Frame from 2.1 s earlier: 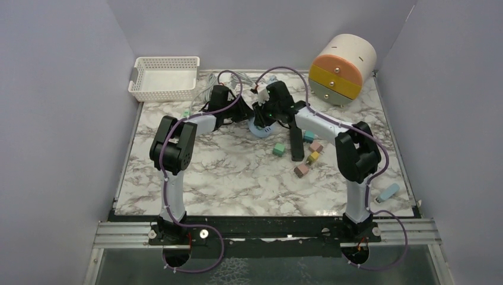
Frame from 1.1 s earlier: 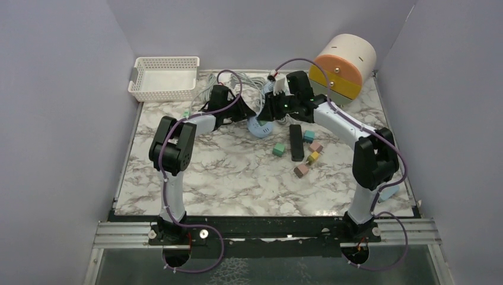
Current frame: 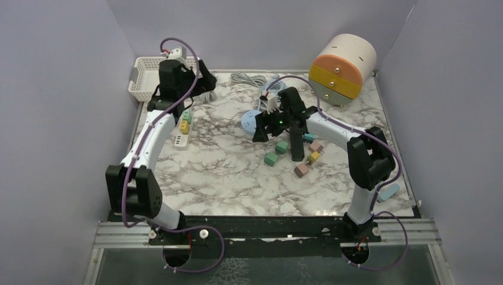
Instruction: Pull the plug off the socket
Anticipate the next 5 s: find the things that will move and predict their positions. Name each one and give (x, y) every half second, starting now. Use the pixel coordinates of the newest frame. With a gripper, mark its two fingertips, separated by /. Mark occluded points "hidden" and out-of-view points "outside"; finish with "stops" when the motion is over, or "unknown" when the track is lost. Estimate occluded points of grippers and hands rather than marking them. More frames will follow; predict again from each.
green plug: (186, 117) hidden hidden hidden hidden hidden hidden (211, 109) hidden (209, 114) (208, 114)
yellow plug: (184, 127) (184, 127) (185, 126) (192, 123) (210, 115) (216, 113) (215, 116) (214, 119) (214, 121) stops
white power strip: (184, 131) (184, 131) (185, 130) (193, 128) (213, 119) (218, 117) (219, 119) (218, 122) stops
grey power cord: (207, 89) (207, 89) (207, 89) (210, 88) (218, 86) (220, 86) (220, 87) (219, 89) stops
robot's left gripper: (195, 85)/(215, 79) (178, 127)/(197, 122) (181, 120)/(194, 117) (191, 117)/(195, 116) (214, 103)/(218, 101) (218, 103)/(222, 101) (216, 102)/(220, 101) (211, 108)/(215, 107) (205, 113)/(209, 111) (207, 111)/(211, 109) (201, 115)/(204, 113)
robot's right gripper: (253, 141)/(264, 133) (251, 146)/(262, 139) (252, 147)/(262, 140) (240, 152)/(250, 142) (223, 141)/(232, 138) (216, 129)/(224, 127) (218, 129)/(221, 129) (218, 132)/(222, 132) stops

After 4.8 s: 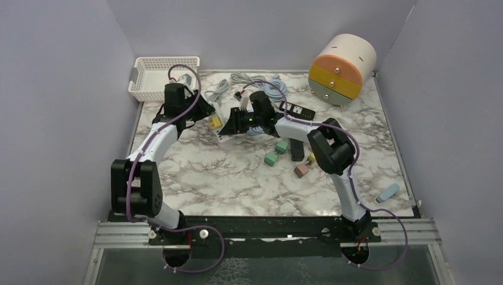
green plug: (211, 113) (202, 116) hidden (193, 146) (193, 144) (193, 144) (193, 144) (193, 144) (193, 144) (193, 144) hidden
yellow plug: (215, 122) (210, 124) (221, 115) (221, 113) (222, 118) (223, 119) (224, 115) (214, 110) (212, 114) (218, 130) (229, 149)
white power strip: (217, 124) (212, 126) (225, 116) (224, 115) (225, 119) (226, 120) (227, 118) (232, 115) (235, 114) (233, 117) (222, 117)
grey power cord: (219, 91) (216, 96) (223, 86) (223, 85) (222, 87) (222, 86) (223, 85) (226, 83) (226, 82) (226, 82) (222, 84)
robot's left gripper: (207, 111)/(212, 109) (201, 112)/(204, 110) (184, 108)/(188, 106) (192, 144)/(196, 141) (189, 137)/(205, 127) (214, 125)/(229, 116) (225, 119)/(228, 117) (222, 114)/(226, 112) (214, 119)/(218, 117) (219, 140)/(222, 138) (229, 156)/(234, 154)
robot's right gripper: (221, 133)/(225, 132) (219, 132)/(222, 131) (228, 125)/(232, 125) (228, 122)/(233, 122) (230, 126)/(234, 125) (230, 126)/(234, 125) (231, 125)/(235, 124) (238, 121)/(242, 121) (240, 121)/(244, 121) (240, 123)/(244, 123) (222, 110)/(230, 109)

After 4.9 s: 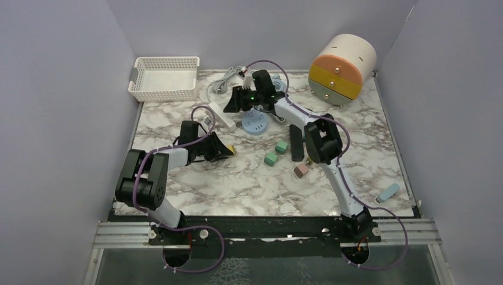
green plug: (270, 159) (270, 159) (270, 159) (266, 163) (255, 176) (243, 181) stops
green plug: (281, 147) (281, 147) (281, 147) (275, 153) (260, 165) (247, 169) hidden (231, 167) (228, 167) (219, 166) (211, 165)
green plug: hidden (193, 144) (193, 144) hidden hidden (193, 144) (193, 144) (193, 147) (194, 151) (195, 156) (196, 161)
robot's left gripper: (230, 156)/(233, 154) (217, 139)/(233, 133) (182, 143)/(200, 137) (187, 146)/(200, 142) (203, 165)/(211, 161) (188, 142)/(203, 135) (186, 141)/(201, 137) (191, 141)/(199, 139) (194, 146)/(201, 144) (195, 156)/(202, 153) (180, 143)/(187, 140)
robot's right gripper: (224, 111)/(231, 110) (238, 108)/(249, 106) (271, 137)/(282, 134) (273, 148)/(282, 145) (258, 162)/(267, 158) (239, 162)/(251, 156) (246, 176)/(256, 170) (217, 163)/(226, 158) (229, 165)/(238, 157) (229, 173)/(234, 167) (209, 166)/(217, 157)

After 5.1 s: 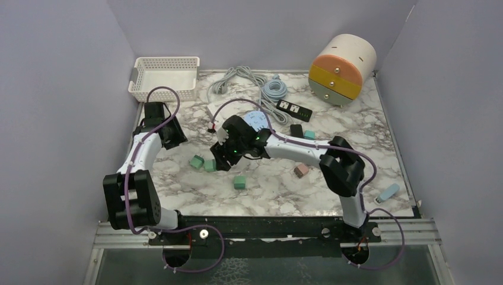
green plug: (240, 182) (231, 177) (223, 173) stops
yellow plug: hidden hidden hidden (313, 157) (313, 157) (313, 157) (312, 153) (292, 146) (258, 144) (250, 145) (249, 146)
robot's left gripper: (180, 143)/(187, 139) (182, 146)/(189, 143) (182, 147)/(189, 144) (215, 128)/(222, 127) (233, 140)/(240, 140) (234, 129)/(241, 129) (217, 135)/(226, 134) (225, 144)/(231, 143) (240, 145)/(244, 145) (226, 122)/(231, 121) (244, 121)/(249, 121)
robot's right gripper: (217, 169)/(224, 160) (239, 187)/(247, 179) (220, 176)/(227, 169) (272, 132)/(284, 129) (306, 147)/(320, 150) (308, 152)/(317, 158) (308, 158)/(311, 160) (287, 133)/(290, 134) (255, 152)/(259, 153) (252, 145)/(264, 145) (310, 139)/(322, 142)

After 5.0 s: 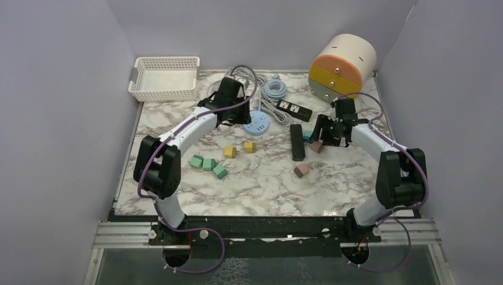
pink plug: (301, 170) (301, 170) (301, 170) (301, 170) hidden hidden hidden hidden (270, 156) (268, 158) (261, 159)
pink plug: (316, 147) (315, 146) (316, 146) hidden hidden (336, 154) hidden hidden hidden hidden (277, 169)
black rectangular bar: (297, 142) (297, 142) (297, 142) hidden hidden (296, 142) (292, 142) (287, 142) (289, 142) stops
robot's left gripper: (245, 121)/(250, 121) (264, 129)/(269, 130) (284, 142)/(289, 145) (290, 155)/(300, 165) (296, 164)/(305, 176) (303, 169)/(307, 174) (281, 159)/(287, 164) (263, 153)/(270, 154) (269, 153)/(276, 154) (268, 155)/(275, 155) (253, 155)/(271, 154)
robot's right gripper: (310, 140)/(322, 143) (311, 140)/(319, 141) (309, 146)/(324, 147) (312, 148)/(325, 149) (328, 150)/(339, 155) (329, 149)/(340, 155) (303, 149)/(315, 152) (268, 143)/(280, 144) (276, 143)/(286, 144) (277, 145)/(288, 144) (269, 167)/(289, 165)

